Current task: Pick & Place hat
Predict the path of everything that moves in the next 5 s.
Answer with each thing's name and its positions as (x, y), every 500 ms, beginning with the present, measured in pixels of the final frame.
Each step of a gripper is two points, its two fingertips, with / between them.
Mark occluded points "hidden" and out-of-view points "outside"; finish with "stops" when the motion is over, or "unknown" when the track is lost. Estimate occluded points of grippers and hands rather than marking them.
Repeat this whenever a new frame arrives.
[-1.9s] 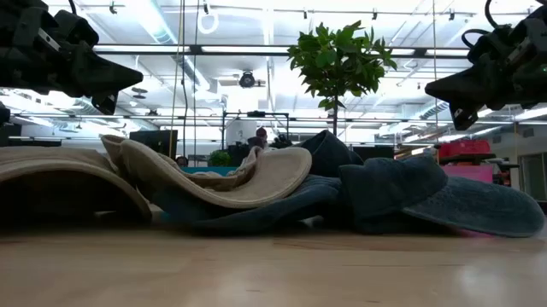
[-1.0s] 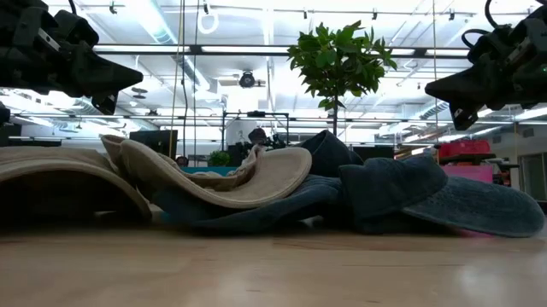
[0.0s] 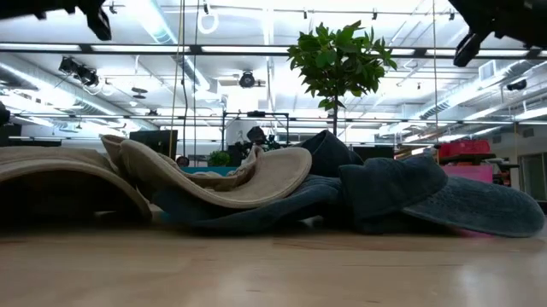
robot's left gripper: outside (150, 2)/(149, 2) (150, 6)/(150, 6) (181, 27)/(181, 27) (192, 44)/(192, 43) (199, 18)/(198, 17) (199, 14)/(199, 13) (199, 28)/(200, 28) stops
robot's right gripper: outside (422, 2)/(419, 5) (411, 18)/(409, 21) (382, 10)/(381, 16) (370, 39)/(371, 59) (432, 64)/(438, 73) (537, 125)/(541, 128) (503, 161)/(545, 197) (483, 167)/(519, 212) (467, 170)/(498, 213) (455, 182)/(463, 194)

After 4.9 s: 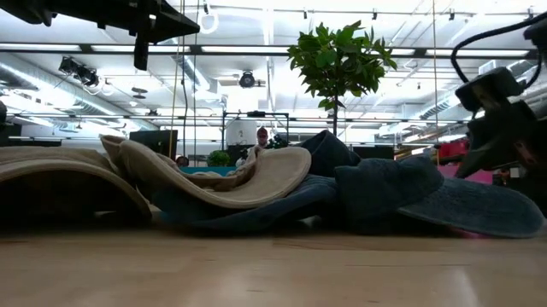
dark blue denim cap: (433, 198) (417, 166) (400, 73) (373, 10) hidden hidden hidden (432, 21) (446, 53) (460, 78) (464, 77)
dark blue denim cap: (266, 189) (259, 188) (274, 191) (299, 191) (308, 189) stops
tan baseball cap: (209, 174) (206, 175) (192, 178) (190, 178) (195, 177) stops
robot's left gripper: (198, 29)/(198, 28) (199, 28)/(199, 27) (200, 23)/(200, 23) (200, 22)/(200, 22) (200, 20)/(200, 20) (200, 20)/(200, 19) (200, 10)/(200, 9) (201, 14)/(201, 13) stops
robot's right gripper: (457, 182)/(477, 209) (445, 136)/(446, 138) (474, 16)/(475, 18) outside outside outside outside outside (487, 32)/(488, 33) stops

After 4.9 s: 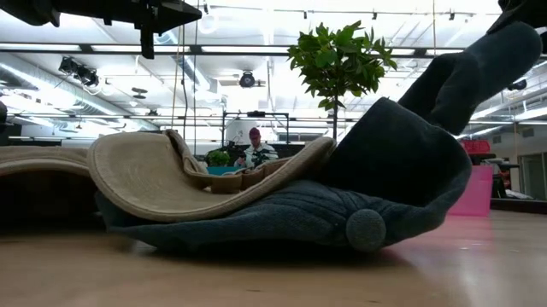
dark blue denim cap: (468, 82) (448, 55) (433, 38) (435, 60) (424, 92) (428, 107) (429, 120) (430, 129) (430, 139) (430, 148) (431, 152)
robot's right gripper: (489, 36)/(490, 37) (486, 9)/(486, 10) outside (457, 6)/(456, 8) (442, 47)/(442, 48) (432, 67)/(432, 68) (431, 80)/(431, 81) (427, 92)/(427, 92) (425, 100)/(425, 101) (422, 110)/(422, 111) (423, 115)/(424, 116)

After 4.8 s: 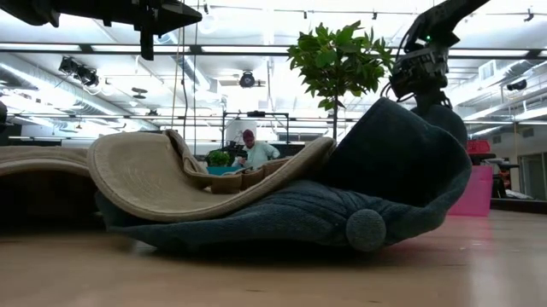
dark blue denim cap: (430, 152) (432, 153) (435, 153) (435, 153) (436, 155) (438, 161) (442, 168) (443, 174) (436, 176) (432, 178) (431, 179)
pink plastic bin: (424, 190) (424, 190) (424, 190) (424, 190) (424, 190) (428, 190) (435, 191) (438, 191) (430, 190) (425, 190) (425, 190)
robot's right gripper: (422, 115)/(422, 115) (427, 117)/(427, 118) (425, 116)/(426, 117) (424, 116)/(425, 116) (429, 119)/(429, 119) (434, 125)/(434, 126) (443, 145)/(443, 145) (434, 141)/(434, 142) (430, 141)/(431, 143) (430, 145)/(433, 156) (446, 148)/(453, 162)

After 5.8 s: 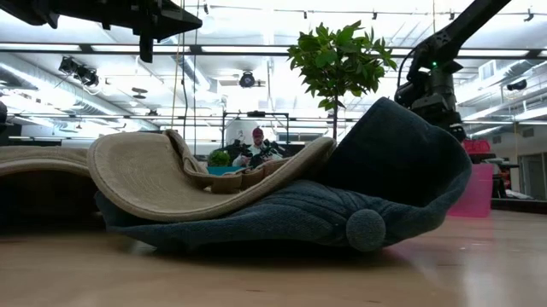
dark blue denim cap: (308, 189) (308, 189) (308, 189) (308, 189) (308, 189) (308, 189) (305, 193) (301, 198) (297, 204) (288, 180) (276, 137)
tan baseball cap: (195, 177) (195, 177) (195, 177) (195, 177) (195, 177) (195, 177) (196, 176) (198, 173) (200, 170) (206, 151) (215, 122)
robot's right gripper: (437, 152)/(447, 162) (424, 124)/(436, 132) (422, 74)/(434, 86) outside/(444, 22) outside/(399, 14) (390, 43)/(409, 79) (350, 89)/(378, 122) (335, 143)/(369, 172) (331, 148)/(350, 165) (316, 120)/(317, 121) (297, 91)/(298, 91)

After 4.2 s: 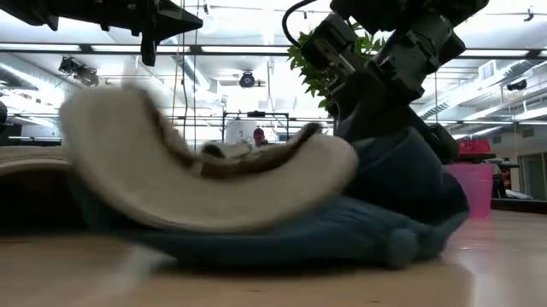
dark blue denim cap: (295, 206) (283, 163) (271, 120) (269, 85) (266, 55) (286, 18) hidden hidden hidden hidden hidden
tan baseball cap: (201, 169) (210, 140) (219, 111) (273, 129) (374, 192) (415, 217) stops
robot's left gripper: (201, 24)/(201, 23) (201, 23)/(201, 23) (201, 21)/(201, 21) (201, 21)/(201, 21) (201, 21)/(201, 21) (201, 0)/outside outside outside outside outside outside
robot's right gripper: (336, 153)/(339, 155) (295, 93)/(296, 95) (292, 77)/(292, 78) (292, 64)/(292, 64) (282, 17)/(282, 17) outside outside outside outside outside outside

